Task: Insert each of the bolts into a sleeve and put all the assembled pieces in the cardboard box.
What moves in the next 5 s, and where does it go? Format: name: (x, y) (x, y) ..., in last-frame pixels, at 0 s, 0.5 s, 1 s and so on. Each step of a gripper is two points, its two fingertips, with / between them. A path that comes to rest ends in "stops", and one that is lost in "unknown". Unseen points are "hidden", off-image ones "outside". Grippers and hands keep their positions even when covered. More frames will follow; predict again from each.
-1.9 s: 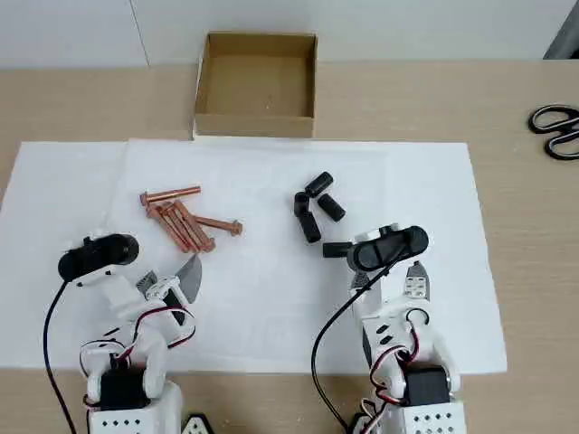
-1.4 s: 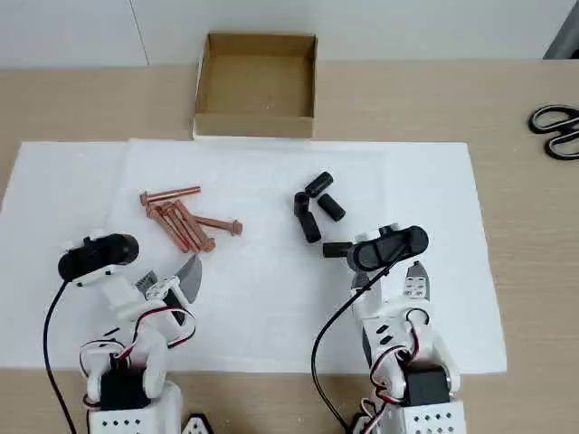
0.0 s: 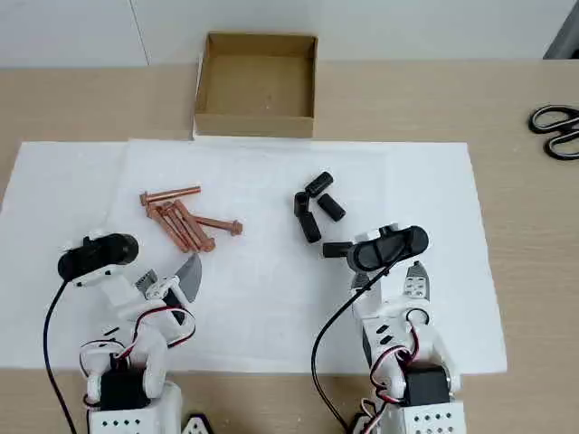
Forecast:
left gripper: (152, 269)/(197, 253) (148, 265)/(196, 250) (145, 261)/(194, 247) (128, 246)/(183, 232) (104, 237)/(163, 225) (80, 230)/(141, 220) (66, 227)/(129, 219) stops
right gripper: (361, 264)/(417, 260) (376, 263)/(436, 262) (391, 262)/(456, 263) (419, 242)/(489, 248) (390, 233)/(451, 234) (345, 229)/(395, 221) (320, 239)/(357, 215) (331, 260)/(350, 225) (334, 270)/(348, 234) (338, 267)/(353, 235) (344, 260)/(359, 235)

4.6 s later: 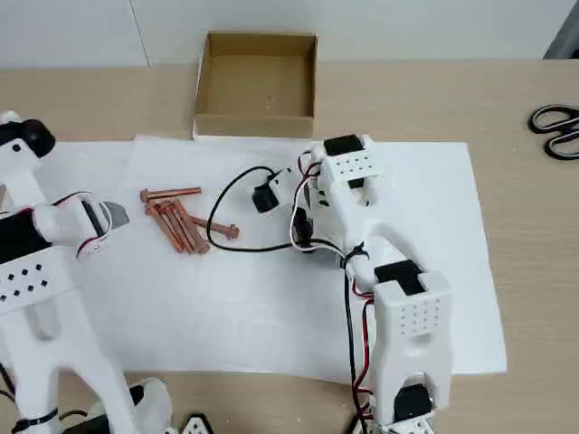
black sleeve: hidden hidden (351, 250) (351, 250) (351, 249) (352, 248) (352, 247) (356, 246) (360, 238) (365, 241) (365, 241)
left gripper: (67, 228)/(129, 220) (67, 228)/(129, 220) (67, 228)/(129, 220) (67, 228)/(129, 220) (67, 228)/(129, 220) (67, 228)/(129, 220) (67, 228)/(129, 220) (71, 228)/(132, 220) (92, 229)/(149, 220) (124, 225)/(173, 214) (133, 237)/(175, 217)
right gripper: (339, 266)/(354, 235) (345, 259)/(360, 235) (348, 255)/(364, 235) (348, 255)/(364, 236) (347, 253)/(364, 237) (347, 247)/(365, 240) (346, 252)/(362, 242) (349, 250)/(365, 240) (350, 241)/(369, 233) stops

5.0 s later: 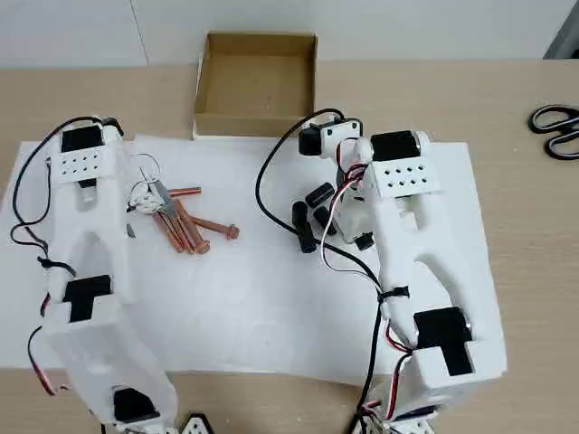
copper bolt: (164, 228) (154, 236) (156, 235) (155, 225) (150, 241) (148, 254) (150, 255) (143, 256) (113, 234) (79, 206) (175, 181)
left gripper: (133, 237)/(175, 217) (138, 243)/(161, 233) (145, 238)/(158, 232) (148, 223)/(161, 220) (143, 237)/(156, 235) (140, 243)/(154, 240) (140, 244)/(155, 241) (135, 246)/(149, 243) (105, 227)/(123, 224) (69, 204)/(92, 201) (166, 180)/(185, 175)
right gripper: (353, 242)/(374, 234) (353, 242)/(374, 234) (353, 242)/(374, 234) (353, 242)/(374, 234) (353, 242)/(374, 234) (353, 242)/(374, 234) (353, 242)/(374, 234) (356, 236)/(377, 228) (369, 225)/(393, 216) (385, 212)/(412, 202) (338, 235)/(362, 231)

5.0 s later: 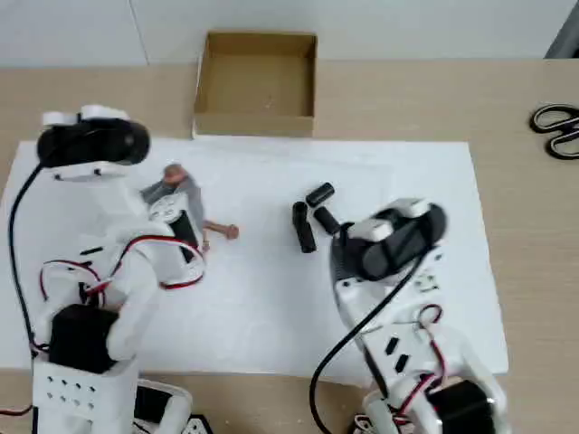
copper bolt: (175, 181) (252, 174) (289, 195) (288, 198) (286, 200) (286, 202) (288, 208) (290, 226) (296, 246) (298, 253) hidden
left gripper: (166, 180)/(185, 175) (241, 169)/(263, 165) (280, 191)/(300, 194) (278, 192)/(299, 196) (276, 194)/(297, 198) (276, 195)/(297, 200) (278, 203)/(300, 207) (280, 222)/(300, 226) (281, 240)/(308, 254) (253, 244)/(293, 266) (199, 243)/(247, 252)
right gripper: (338, 235)/(362, 231) (293, 257)/(313, 250) (293, 261)/(313, 254) (293, 262)/(313, 254) (293, 262)/(314, 255) (293, 263)/(314, 256) (291, 267)/(312, 260) (291, 268)/(311, 260) (291, 267)/(311, 259) (297, 254)/(317, 246) (310, 222)/(330, 215)

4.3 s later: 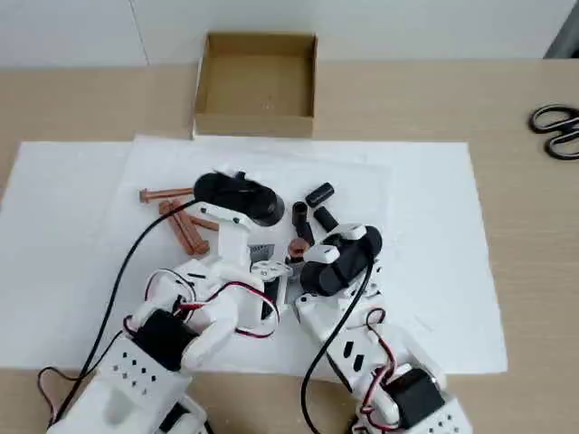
black sleeve: (297, 263) hidden hidden hidden hidden hidden hidden hidden hidden (303, 108) (303, 108)
copper bolt: (298, 253) hidden hidden hidden hidden hidden hidden hidden hidden (303, 99) (303, 99)
left gripper: (274, 245)/(312, 271) (220, 243)/(265, 258) (167, 241)/(219, 244) (113, 240)/(172, 231) (108, 239)/(165, 231) (107, 239)/(164, 231) (107, 239)/(164, 231) (107, 242)/(164, 235) (108, 245)/(165, 240) stops
right gripper: (291, 267)/(311, 259) (305, 234)/(324, 227) (318, 202)/(338, 196) (331, 170)/(351, 165) (299, 86)/(318, 82) (284, 70)/(302, 67) (279, 77)/(307, 73) (285, 87)/(318, 81) (293, 97)/(329, 90) (311, 93)/(350, 87) (310, 125)/(352, 116)

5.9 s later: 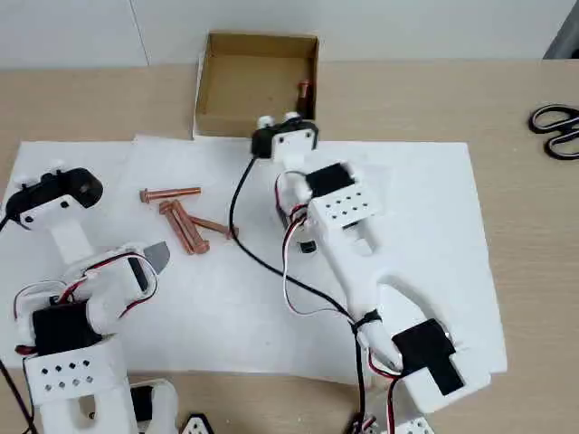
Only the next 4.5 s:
black sleeve: (306, 238) (306, 238) (306, 238) (306, 238) (306, 238) (304, 239) (321, 237) (341, 245) (351, 261) (350, 262)
right gripper: (285, 228)/(327, 210) (282, 239)/(322, 221) (284, 243)/(323, 226) (284, 245)/(322, 228) (285, 247)/(319, 231) (292, 244)/(315, 235) (311, 240)/(332, 233) (331, 247)/(352, 241) (341, 263)/(361, 257) (340, 264)/(360, 258)

